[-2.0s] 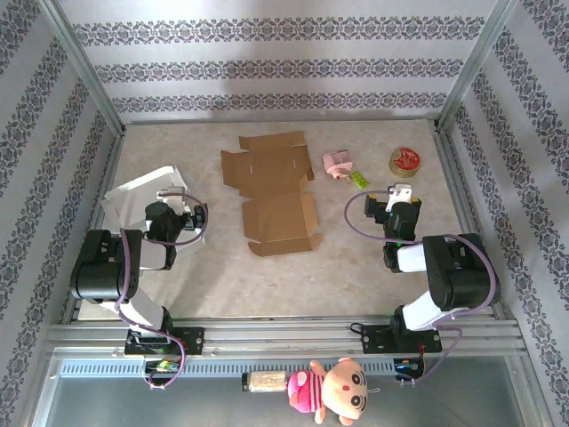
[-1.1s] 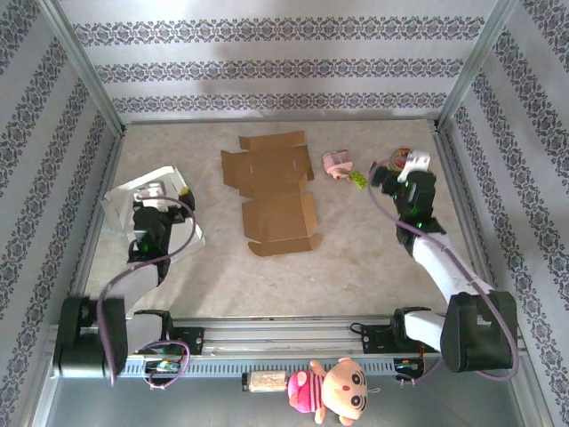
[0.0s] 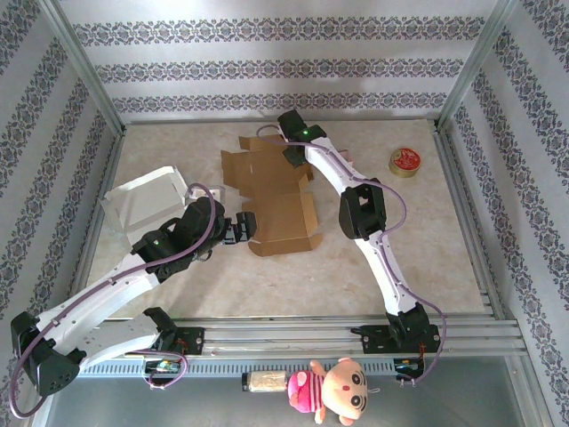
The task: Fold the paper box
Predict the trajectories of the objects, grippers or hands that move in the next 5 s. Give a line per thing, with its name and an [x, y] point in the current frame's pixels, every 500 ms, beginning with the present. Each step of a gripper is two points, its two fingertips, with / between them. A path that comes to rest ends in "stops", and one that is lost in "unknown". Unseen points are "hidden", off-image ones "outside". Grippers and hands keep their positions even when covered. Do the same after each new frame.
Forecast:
brown cardboard box: [272, 193] [283, 206] [295, 230] [295, 237] [296, 217] [297, 207] [287, 206] [279, 196] [282, 201] [285, 207] [284, 209]
robot's left gripper: [218, 220]/[251, 219] [213, 218]/[245, 213] [207, 212]/[230, 204] [240, 227]/[246, 223] [249, 194]/[249, 194] [255, 186]/[255, 186] [251, 180]/[255, 183] [218, 156]/[246, 157] [230, 174]/[248, 164] [257, 162]/[261, 159] [278, 170]/[283, 168]
robot's right gripper: [299, 159]/[310, 152] [305, 159]/[305, 159] [314, 178]/[315, 178] [314, 189]/[314, 188] [307, 159]/[321, 148] [308, 157]/[314, 137] [304, 154]/[305, 153] [298, 146]/[298, 146] [303, 155]/[303, 154] [298, 163]/[299, 162] [297, 161]/[297, 160]

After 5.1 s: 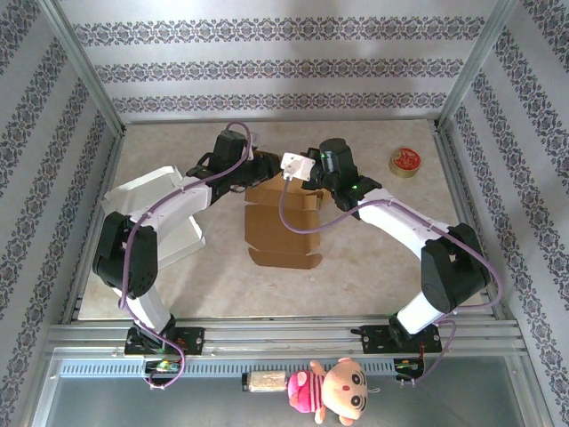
brown cardboard box: [284, 209] [284, 210] [284, 211] [281, 218] [282, 211] [289, 205] [295, 203] [296, 208] [300, 216] stops
robot's left gripper: [274, 171]/[282, 167] [252, 129]/[270, 142] [257, 152]/[269, 165] [259, 175]/[259, 175] [258, 170]/[258, 170] [262, 167]/[262, 168] [266, 169]/[266, 169] [271, 169]/[271, 169] [268, 171]/[272, 181] [242, 159]/[263, 166] [255, 206]/[271, 204]
robot's right gripper: [297, 161]/[297, 160] [298, 163]/[298, 162] [297, 165]/[297, 165] [295, 175]/[297, 168] [325, 119]/[340, 108] [310, 150]/[322, 147] [299, 168]/[308, 159] [294, 177]/[300, 170] [295, 181]/[301, 177] [295, 177]/[301, 172] [295, 177]/[301, 172]

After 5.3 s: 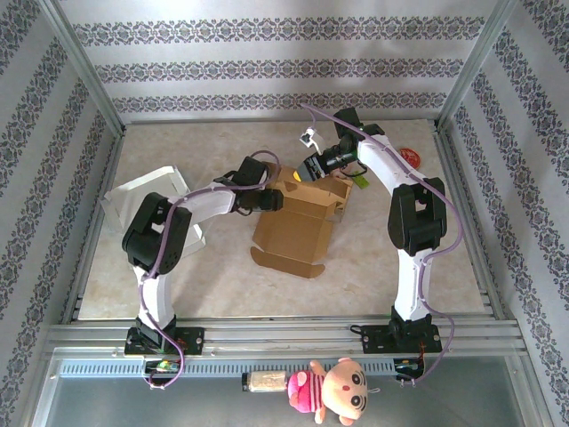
brown cardboard box: [299, 218] [298, 217] [298, 217] [298, 217] [298, 217] [295, 214] [291, 211] [287, 211] [283, 211] stops
robot's left gripper: [262, 203]/[279, 203] [279, 197]/[288, 198] [284, 202]/[293, 202] [249, 162]/[262, 164] [247, 160]/[261, 165] [261, 173]/[265, 175] [262, 175]/[263, 176] [261, 173]/[262, 173] [263, 172]/[264, 172] [261, 178]/[262, 178] [259, 197]/[266, 196]

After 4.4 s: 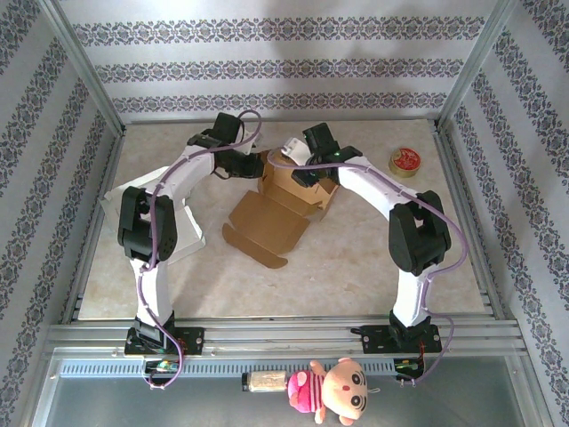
robot's left gripper: [261, 173]/[262, 173] [259, 193]/[265, 193] [239, 165]/[250, 166] [235, 163]/[241, 165] [252, 180]/[257, 181] [263, 187]/[268, 189] [262, 187]/[269, 193] [257, 172]/[265, 183] [230, 148]/[239, 160] [250, 159]/[258, 178] [263, 167]/[269, 181]

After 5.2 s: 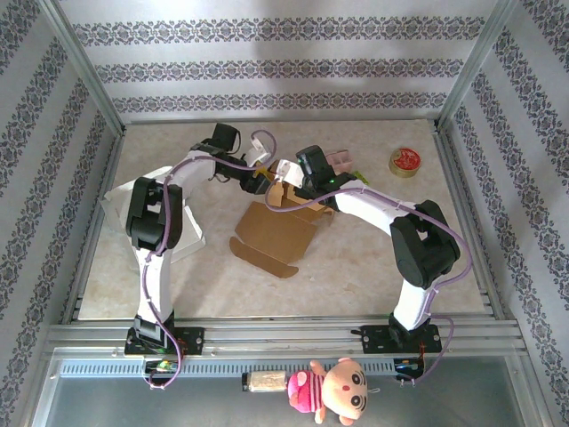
robot's left gripper: [268, 175]/[273, 187] [274, 178]/[277, 181] [275, 173]/[282, 177] [278, 171]/[286, 176] [283, 173]/[283, 173] [278, 163]/[284, 166] [278, 164]/[284, 167] [274, 168]/[283, 174] [275, 175]/[277, 177] stops

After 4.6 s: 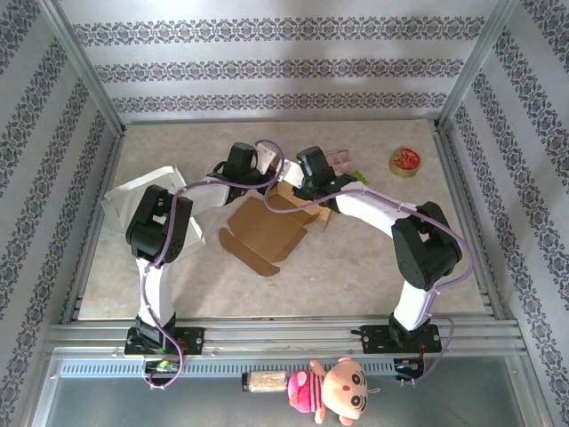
brown cardboard box: [276, 215] [278, 216] [279, 217] [280, 218] [279, 219] [279, 220] [280, 221] [283, 220] [291, 219] [297, 219] [300, 220]
robot's left gripper: [274, 175]/[277, 177] [275, 175]/[277, 176] [268, 177]/[279, 183] [250, 170]/[267, 179] [232, 165]/[249, 156] [250, 154]/[266, 146] [260, 169]/[273, 162] [262, 170]/[274, 163] [267, 172]/[278, 167] [275, 178]/[286, 172] [276, 177]/[286, 172]
robot's right gripper: [299, 184]/[304, 172] [299, 183]/[304, 172] [298, 184]/[303, 172] [297, 180]/[301, 169] [288, 190]/[292, 170] [292, 167]/[312, 154] [300, 177]/[318, 189] [300, 176]/[323, 191] [303, 172]/[315, 179] [312, 183]/[331, 191] [309, 197]/[331, 203]

